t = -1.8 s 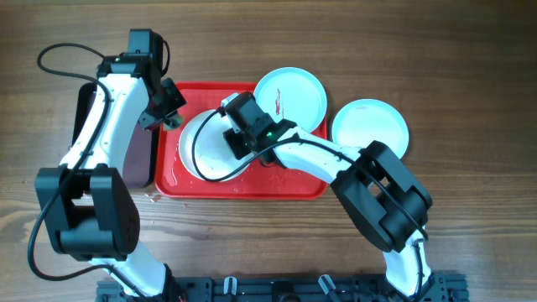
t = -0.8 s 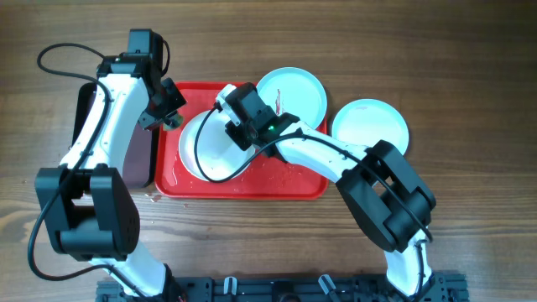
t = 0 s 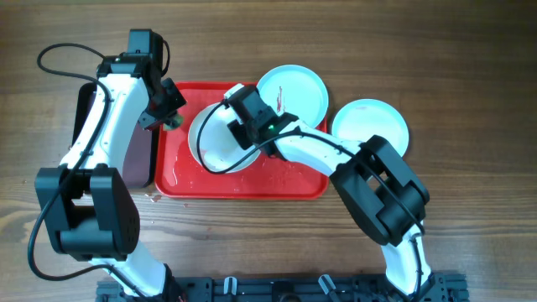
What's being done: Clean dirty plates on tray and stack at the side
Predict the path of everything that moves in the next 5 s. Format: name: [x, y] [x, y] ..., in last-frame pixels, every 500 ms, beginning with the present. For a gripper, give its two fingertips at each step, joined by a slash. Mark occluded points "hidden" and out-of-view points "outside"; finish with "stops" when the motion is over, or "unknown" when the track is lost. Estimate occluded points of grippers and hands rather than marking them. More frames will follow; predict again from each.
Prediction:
white plate: [224, 138] [226, 135] [225, 135] [227, 136] [222, 139] [217, 142] [214, 144] [213, 144] [213, 146] [212, 148] [211, 152]
green-yellow sponge: [172, 118] [172, 118] [177, 122] [189, 129] [192, 134] [201, 142] [216, 157] [211, 150] [201, 112] [195, 104] [189, 106]
robot's left gripper: [168, 115]/[169, 115] [170, 115]/[170, 115] [174, 121]/[174, 121] [192, 132]/[192, 132] [192, 134]/[193, 133] [195, 139]/[195, 139] [214, 157]/[215, 157] [190, 154]/[191, 154] [193, 113]/[193, 113] [181, 97]/[181, 97] [183, 103]/[183, 103]
robot's right gripper: [237, 127]/[252, 116] [243, 134]/[252, 132] [243, 144]/[253, 143] [263, 130]/[275, 130] [266, 140]/[267, 140] [251, 145]/[251, 145] [251, 144]/[251, 144] [249, 145]/[249, 145] [251, 147]/[251, 147] [239, 139]/[248, 138] [245, 141]/[245, 141]

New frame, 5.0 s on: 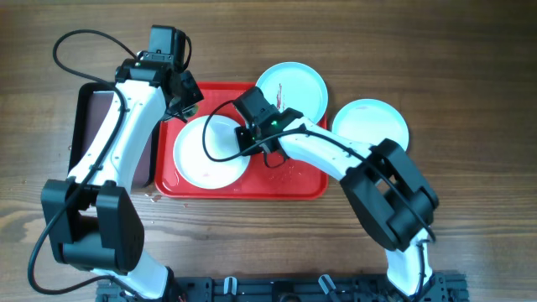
white plate: [211, 152] [253, 136] [251, 135] [250, 135] [272, 125] [359, 89] [381, 97] [370, 126] [361, 118] [360, 91] [361, 93]
robot's right gripper: [247, 141]/[247, 141] [285, 117]/[285, 117] [284, 111]/[284, 111] [282, 112]/[282, 112] [273, 130]/[273, 130] [395, 91]/[396, 91] [436, 121]/[436, 122] [404, 138]/[408, 140] [377, 119]/[390, 126] [359, 114]/[369, 117] [356, 96]/[367, 99]

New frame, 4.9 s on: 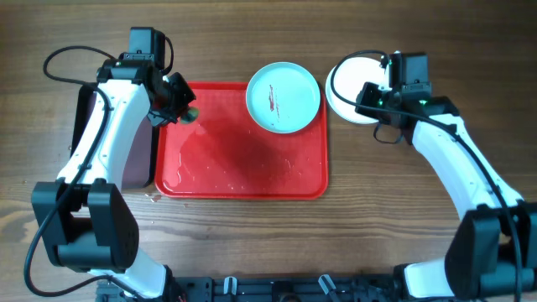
white plate: [360, 91] [363, 99] [366, 108] [372, 122] stops
teal plate with red smear: [283, 97] [283, 97] [283, 97] [283, 97] [283, 97] [283, 97] [283, 97] [278, 98] [257, 132] [247, 143] [243, 139]
robot's right gripper: [359, 96]/[370, 99] [357, 112]/[367, 116] [370, 133]/[379, 136] [371, 147]/[385, 152] [356, 90]/[373, 96] [317, 100]/[333, 105] [316, 102]/[327, 106] [311, 109]/[312, 109] [297, 142]/[297, 142] [266, 141]/[282, 142] [270, 126]/[279, 126]

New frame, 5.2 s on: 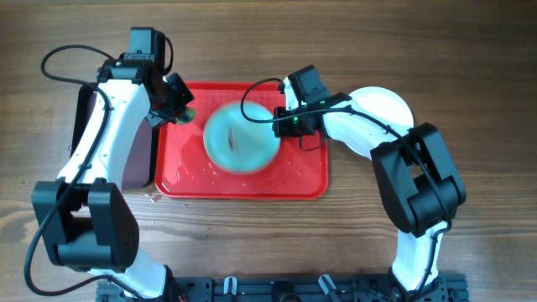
teal plate with red smear: [242, 138] [238, 131] [237, 140] [239, 142] [242, 141] [240, 139] [238, 141] [244, 148] [243, 145] [240, 146] [236, 149]
green-yellow sponge: [185, 112] [199, 119] [208, 131] [220, 144] [235, 141] [235, 141] [223, 137] [245, 149] [247, 148] [235, 147] [221, 146]
robot's left gripper: [181, 109]/[181, 109] [199, 115]/[199, 115] [202, 131]/[202, 131] [220, 146]/[221, 146] [238, 143]/[238, 143] [235, 139]/[235, 139] [218, 137]/[218, 137] [245, 156]/[245, 156] [249, 154]/[249, 154] [222, 131]/[222, 131] [216, 146]/[216, 146]
robot's right gripper: [275, 128]/[275, 128] [272, 135]/[272, 135] [271, 135]/[272, 135] [271, 135]/[272, 135] [274, 133]/[274, 133] [273, 133]/[273, 133] [272, 134]/[273, 134] [274, 133]/[275, 133] [274, 133]/[275, 133] [273, 133]/[273, 133] [268, 137]/[268, 137]

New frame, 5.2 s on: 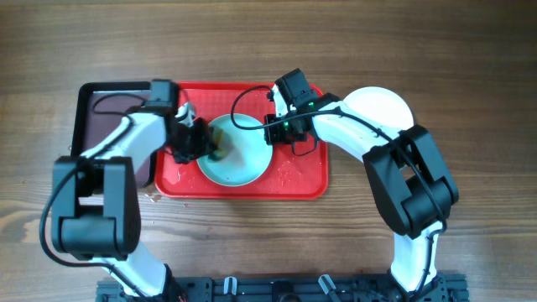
teal plate with red smear: [235, 150] [234, 148] [233, 140] [227, 144] [228, 149] [229, 145] [227, 145] [226, 147] [245, 139] [258, 115] [254, 121]
green-yellow sponge: [215, 145] [229, 154] [231, 143] [219, 142] [229, 151] [229, 144] [218, 142] [197, 113] [191, 115] [193, 120] [193, 121]
robot's left gripper: [215, 150]/[215, 150] [235, 165]/[235, 165] [237, 140]/[237, 140] [205, 146]/[205, 146] [232, 154]/[232, 154] [237, 142]/[237, 142] [208, 144]/[209, 144] [198, 108]/[198, 108] [187, 117]/[188, 117] stops
robot's right gripper: [266, 138]/[266, 138] [264, 138]/[264, 138] [266, 134]/[267, 134] [257, 141]/[258, 140] [262, 138]/[262, 138] [262, 136]/[262, 136] [258, 140]/[258, 140] [260, 141]/[261, 141] [280, 136]/[281, 136] [301, 109]/[301, 108] [292, 108]/[293, 108]

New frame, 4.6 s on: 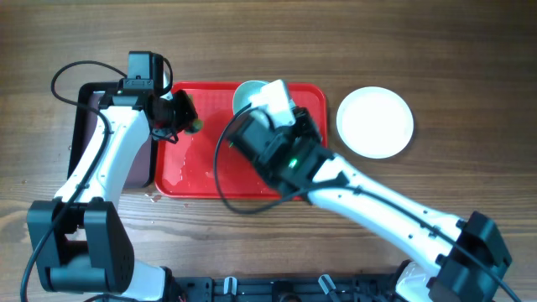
teal plate with red smear: [260, 109] [253, 124] [245, 138] [248, 142] [245, 142] [243, 129] [243, 124] [243, 124] [243, 124] [243, 127] [243, 129]
green-yellow sponge: [193, 121] [193, 121] [193, 121] [193, 121] [193, 121] [194, 121] [207, 118] [222, 126] hidden hidden [225, 129]
robot's left gripper: [190, 119]/[190, 119] [190, 119]/[190, 119] [190, 119]/[190, 119] [190, 119]/[190, 119] [190, 119]/[190, 118] [189, 119]/[190, 119] [201, 123]/[201, 123] [220, 129]/[220, 129] [221, 115]/[222, 115] [217, 120]/[217, 120] [250, 150]/[250, 150]
robot's right gripper: [298, 108]/[298, 108] [291, 108]/[292, 108] [276, 130]/[286, 130] [270, 117]/[286, 115] [275, 122]/[277, 122] [279, 128]/[279, 128] stops

